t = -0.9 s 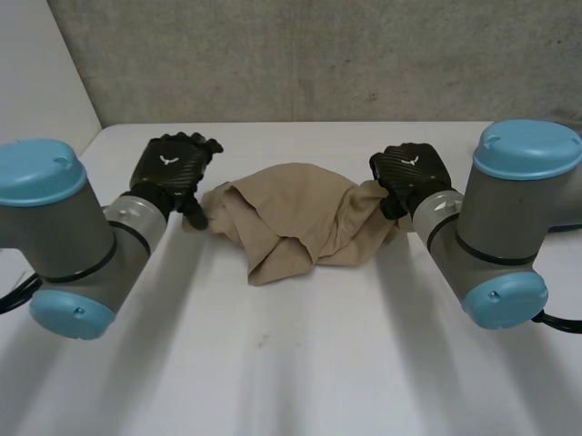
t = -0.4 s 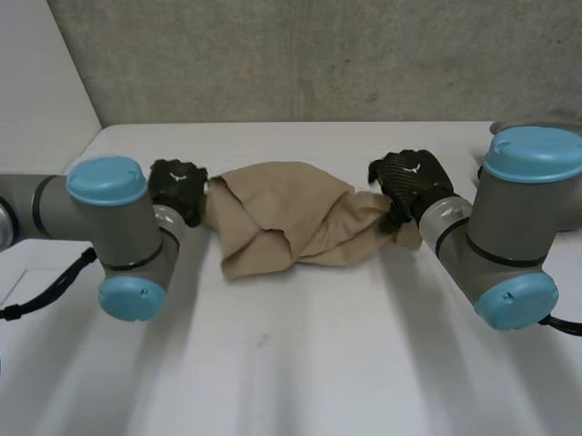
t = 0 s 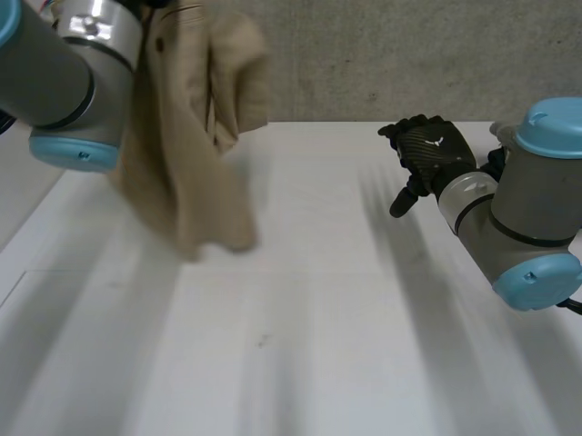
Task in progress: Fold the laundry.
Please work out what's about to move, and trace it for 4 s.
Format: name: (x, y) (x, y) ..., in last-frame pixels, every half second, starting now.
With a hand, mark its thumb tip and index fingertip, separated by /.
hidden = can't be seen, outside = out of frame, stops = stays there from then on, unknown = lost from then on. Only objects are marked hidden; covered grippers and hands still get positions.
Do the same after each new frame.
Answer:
tan shorts: (188, 123) (236, 208) (254, 239) (253, 240) (252, 221) (266, 145) (284, 58) (305, 167) (321, 288)
left black-gloved robot hand: outside (288, 173)/(327, 90) (177, 235)/(200, 158) (163, 249)/(174, 210) (149, 183)/(162, 157) outside outside (221, 203)/(236, 176) (200, 376)/(243, 333)
right black-gloved robot hand: (394, 213)/(379, 133) (421, 197)/(409, 117) (357, 219)/(331, 160) (329, 238)/(308, 197) (353, 198)/(336, 175) outside outside (403, 205)/(387, 176) (473, 327)/(430, 294)

